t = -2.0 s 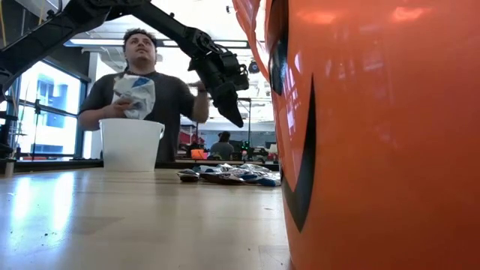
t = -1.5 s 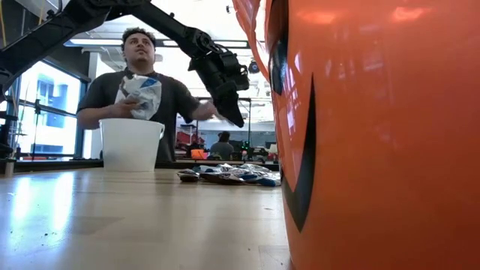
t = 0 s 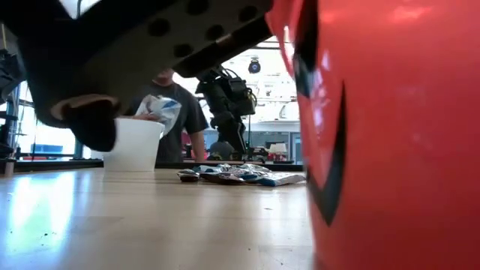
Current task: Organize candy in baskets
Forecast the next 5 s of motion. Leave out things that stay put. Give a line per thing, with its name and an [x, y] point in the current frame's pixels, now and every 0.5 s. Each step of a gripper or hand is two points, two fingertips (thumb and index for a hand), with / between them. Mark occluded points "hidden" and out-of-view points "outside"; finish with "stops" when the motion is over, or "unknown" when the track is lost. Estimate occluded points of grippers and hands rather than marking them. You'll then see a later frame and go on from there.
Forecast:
orange jack-o'-lantern bucket: [390, 130] [391, 130] [391, 130] [391, 130] [391, 130] [391, 130] [396, 129] [405, 128] stops
white and blue snack bag: [157, 116] [123, 114] [96, 112] [102, 108] [105, 107] [106, 107] [108, 107] stops
hand on the left: [152, 114]/[161, 118] [118, 115]/[126, 119] [92, 115]/[99, 119] [97, 112]/[104, 116] [100, 111]/[106, 115] [101, 111]/[107, 115] [102, 110]/[109, 115] stops
hand on the right: [197, 161]/[200, 167] [175, 161]/[178, 167] [158, 161]/[160, 167] [158, 162]/[161, 168] [161, 163]/[163, 168] [159, 162]/[161, 168] [157, 154]/[156, 159] [156, 141]/[152, 145] [164, 158]/[166, 164] [161, 163]/[163, 168] [164, 163]/[166, 169]
robot's left gripper: [245, 152]/[243, 152] [242, 154]/[242, 153] [238, 156]/[239, 156] [239, 156]/[241, 156] [239, 156]/[241, 156] [239, 156]/[241, 156] [241, 156]/[242, 156] [252, 152]/[254, 152] [243, 153]/[245, 154] [241, 152]/[243, 154] [246, 150]/[248, 152]

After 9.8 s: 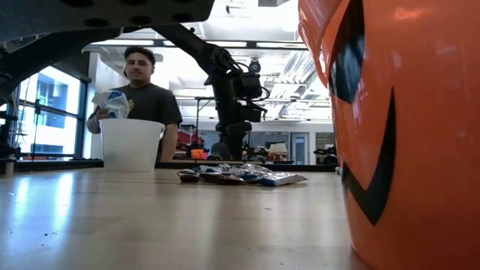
robot's left gripper: [237, 156]/[239, 157] [236, 156]/[239, 157] [236, 156]/[239, 157] [236, 156]/[239, 157] [236, 156]/[239, 157] [237, 156]/[239, 157] [237, 156]/[239, 157] [231, 158]/[232, 159] [246, 153]/[245, 154] [245, 157]/[246, 157] [240, 165]/[241, 165]

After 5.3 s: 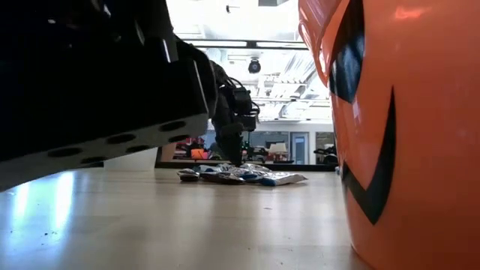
dark wrapped candy bar: [235, 171] [235, 171] [235, 170] [240, 134] [259, 76] [277, 129] [282, 184] stops
hand on the right: [162, 164]/[164, 169] [161, 164]/[164, 169] [161, 164]/[163, 169] [161, 164]/[163, 169] [161, 164]/[163, 169] [161, 164]/[163, 169] [161, 164]/[164, 169] [162, 164]/[164, 169] [157, 152]/[159, 155] [128, 94]/[127, 87] [158, 91]/[150, 86]
robot's left gripper: [239, 166]/[240, 166] [237, 166]/[237, 166] [237, 164]/[237, 164] [235, 138]/[235, 138] [247, 65]/[247, 65] outside outside [287, 100]/[291, 96] [280, 123]/[291, 119] [276, 148]/[290, 147] [269, 166]/[284, 168]

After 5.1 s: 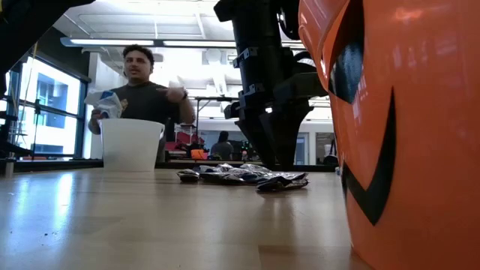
dark wrapped candy bar: [282, 184] [279, 184] [277, 185] [274, 186] [273, 163] hidden hidden hidden hidden hidden hidden
white and blue snack bag: [105, 107] [114, 106] stops
hand on the left: [99, 112]/[105, 116] [108, 110]/[113, 114] [106, 111]/[112, 115] [109, 110]/[115, 115] [110, 110]/[115, 114] [110, 110]/[116, 114] [111, 110]/[117, 115] [112, 111]/[119, 116] [112, 112]/[119, 116] [110, 111]/[117, 116] [108, 111]/[113, 115]
hand on the right: [167, 94]/[157, 89] [165, 124]/[171, 135] [158, 119]/[148, 120] [165, 150]/[164, 154] [159, 125]/[155, 124] [157, 114]/[151, 112] [163, 139]/[161, 140] [169, 164]/[172, 169] stops
robot's left gripper: [270, 165]/[285, 167] [269, 177]/[285, 179] [269, 197]/[285, 201] [267, 195]/[273, 196] [269, 166]/[274, 165] [278, 100]/[284, 96] outside outside outside outside outside

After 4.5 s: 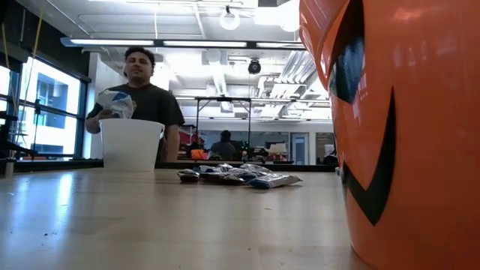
white and blue snack bag: [115, 106] [113, 106] [111, 106] [109, 106] [98, 113] [87, 119] [57, 124] hidden hidden hidden hidden
hand on the left: [110, 111]/[117, 116] [108, 111]/[113, 115] [105, 110]/[110, 115] [102, 110]/[107, 115] [99, 112]/[100, 116] [96, 113]/[93, 118] [63, 122]/[59, 128] outside outside outside outside
hand on the right: [167, 164]/[169, 169] [166, 164]/[169, 169] [166, 164]/[168, 169] [165, 164]/[167, 169] [135, 137]/[133, 139] [104, 110]/[99, 110] [43, 118]/[38, 119] [2, 115]/[0, 119] outside outside outside
robot's left gripper: outside outside [349, 15]/outside [249, 103]/[255, 95] [220, 128]/[224, 130] [198, 153]/[209, 151] [195, 160]/[211, 156] [183, 162]/[199, 160] [181, 181]/[198, 180] [181, 182]/[198, 180] [180, 173]/[196, 172]

